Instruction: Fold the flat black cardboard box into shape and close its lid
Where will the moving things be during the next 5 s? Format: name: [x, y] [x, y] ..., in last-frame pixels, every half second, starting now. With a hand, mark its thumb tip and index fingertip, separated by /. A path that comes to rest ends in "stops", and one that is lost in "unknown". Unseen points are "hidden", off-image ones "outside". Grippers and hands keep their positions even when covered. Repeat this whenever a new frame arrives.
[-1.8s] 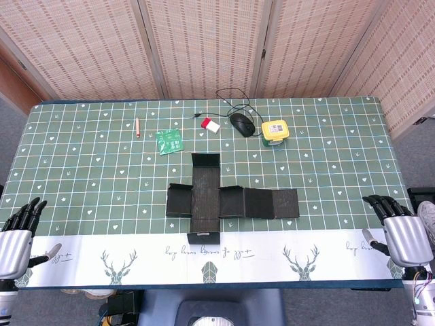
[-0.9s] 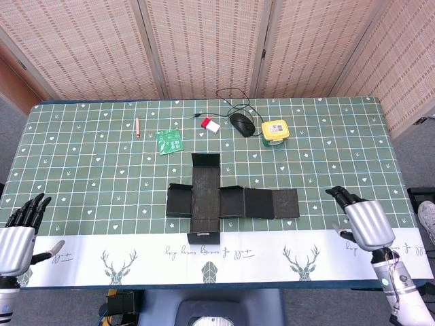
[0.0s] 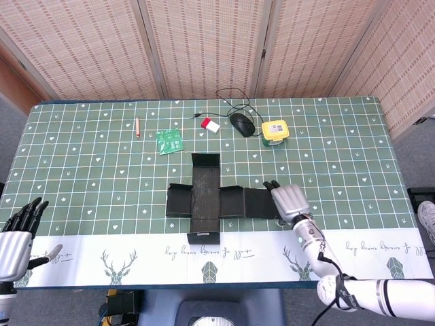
black cardboard box: [223, 200] [223, 200] [223, 200] [222, 201] [220, 202] [218, 203] [218, 205] [216, 208] [214, 209] [212, 211] [208, 214]
left robot hand: [61, 246]/[48, 202] [61, 247]/[48, 203] [59, 247]/[46, 204] [62, 245]/[49, 201] [80, 233]/[75, 199] [113, 220]/[115, 192] [138, 214]/[149, 184] [153, 215]/[165, 182] [165, 223]/[175, 184] [174, 229]/[183, 184] [179, 232]/[185, 187]
right robot hand: [277, 220]/[264, 183] [268, 215]/[255, 184] [262, 212]/[251, 185] [259, 211]/[248, 185] [256, 211]/[246, 185] [255, 211]/[244, 186] [255, 211]/[244, 187] [253, 213]/[242, 189] [247, 212]/[234, 188] [235, 210]/[220, 187] [224, 212]/[206, 191]

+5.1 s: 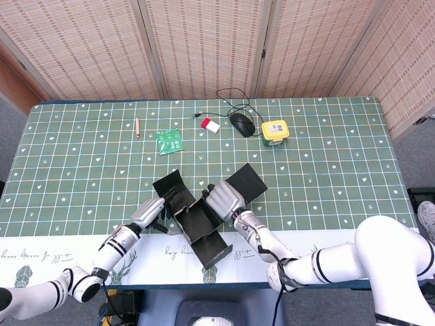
black cardboard box: [207, 214] [203, 214] [199, 212] [198, 211] [197, 209] [190, 203] [182, 192] [178, 181] [178, 181] [177, 185] [176, 191]
left robot hand: [180, 233]/[185, 188] [181, 235]/[185, 191] [185, 237]/[187, 195] [188, 239]/[188, 200] [189, 240]/[188, 203] [182, 234]/[179, 199] [173, 222]/[169, 189] [168, 210]/[163, 177] [171, 212]/[166, 178] [174, 220]/[169, 184] [177, 228]/[171, 192]
right robot hand: [222, 213]/[204, 192] [215, 215]/[197, 195] [210, 214]/[192, 195] [206, 214]/[189, 195] [206, 214]/[189, 194] [221, 212]/[198, 184] [238, 211]/[215, 175] [246, 211]/[226, 171] [229, 208]/[211, 170] [210, 210]/[189, 175] [201, 216]/[177, 189]

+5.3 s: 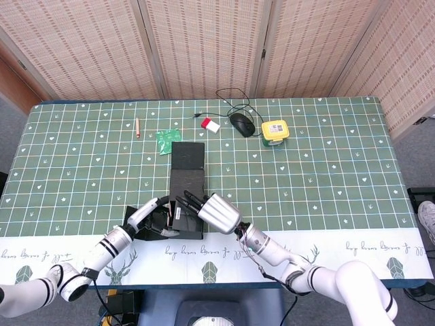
black cardboard box: [177, 196] [177, 200] [179, 202] [180, 203] [182, 203] [184, 203] [184, 203] [184, 201] [182, 197] [187, 194] [190, 192]
left robot hand: [179, 233]/[172, 198] [177, 237]/[171, 202] [177, 240]/[172, 203] [176, 242]/[173, 204] [177, 243]/[175, 203] [177, 244]/[177, 200] [177, 244]/[177, 199] [178, 243]/[176, 197] [179, 240]/[175, 196] [182, 234]/[178, 190] [170, 228]/[171, 182]
right robot hand: [200, 221]/[177, 198] [198, 225]/[175, 204] [195, 232]/[172, 216] [193, 235]/[177, 224] [194, 237]/[180, 228] [194, 238]/[182, 232] [192, 238]/[183, 234] [192, 237]/[182, 230] [196, 232]/[178, 220] [211, 225]/[189, 205] [233, 235]/[220, 197]

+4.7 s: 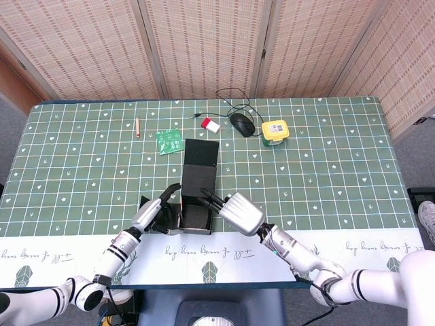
black cardboard box: [190, 192] [190, 192] [190, 192] [187, 191] [181, 187] [190, 177] [202, 170] [201, 178] [200, 179] [199, 183] [198, 187]
left robot hand: [182, 232]/[181, 186] [162, 226]/[164, 180] [151, 216]/[143, 167] [141, 213]/[130, 164] [132, 210]/[119, 162] [117, 203]/[101, 156] [119, 198]/[102, 154] [149, 203]/[144, 159] [160, 213]/[156, 160] [173, 219]/[176, 171] [179, 227]/[192, 191]
right robot hand: [219, 223]/[198, 198] [242, 244]/[235, 196] [226, 242]/[226, 197] [207, 235]/[211, 195] [199, 230]/[205, 191] [207, 222]/[219, 184] [215, 219]/[231, 181] [212, 228]/[226, 189] [210, 231]/[222, 191] [208, 233]/[218, 194] [210, 235]/[216, 197]

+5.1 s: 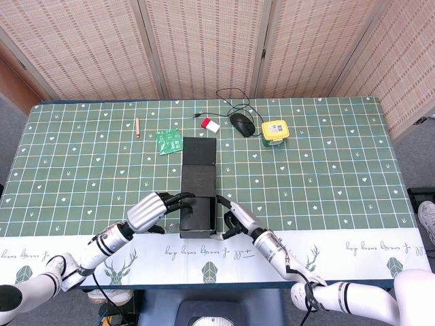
black cardboard box: [198, 187] [199, 194] [199, 198] [200, 199] [204, 196] [200, 190] [190, 189] stops
left robot hand: [180, 228]/[195, 196] [179, 238]/[195, 208] [180, 242]/[193, 216] [180, 242]/[191, 219] [179, 241]/[191, 216] [166, 233]/[188, 196] [154, 225]/[167, 182] [151, 228]/[156, 181] [159, 237]/[158, 192] [174, 238]/[171, 194] [182, 237]/[173, 196]
right robot hand: [211, 236]/[216, 197] [213, 239]/[215, 200] [216, 242]/[217, 205] [218, 244]/[218, 206] [218, 242]/[221, 205] [213, 236]/[217, 199] [207, 235]/[208, 195] [222, 236]/[218, 190] [256, 224]/[254, 170] [269, 218]/[273, 163] [275, 217]/[281, 162]

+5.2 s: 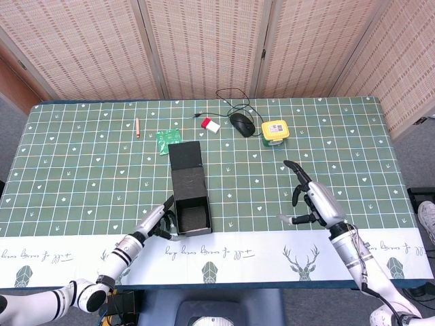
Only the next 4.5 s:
black cardboard box: [190, 189] [191, 190] [194, 186] [209, 194] [209, 216] [204, 227] [202, 229] [201, 233] [201, 232] [199, 229]
left robot hand: [186, 236]/[175, 196] [188, 238]/[177, 201] [187, 239]/[179, 198] [196, 249]/[191, 206] [198, 251]/[192, 208] [195, 248]/[193, 206] [192, 246]/[194, 205] [191, 245]/[192, 204] [191, 244]/[190, 203] [188, 243]/[187, 199]
right robot hand: [278, 216]/[283, 162] [276, 213]/[284, 165] [259, 200]/[268, 162] [226, 194]/[230, 158] [216, 210]/[207, 169] [219, 233]/[194, 186] [226, 250]/[192, 208] [232, 256]/[195, 221] [226, 255]/[192, 217] [220, 250]/[190, 210]

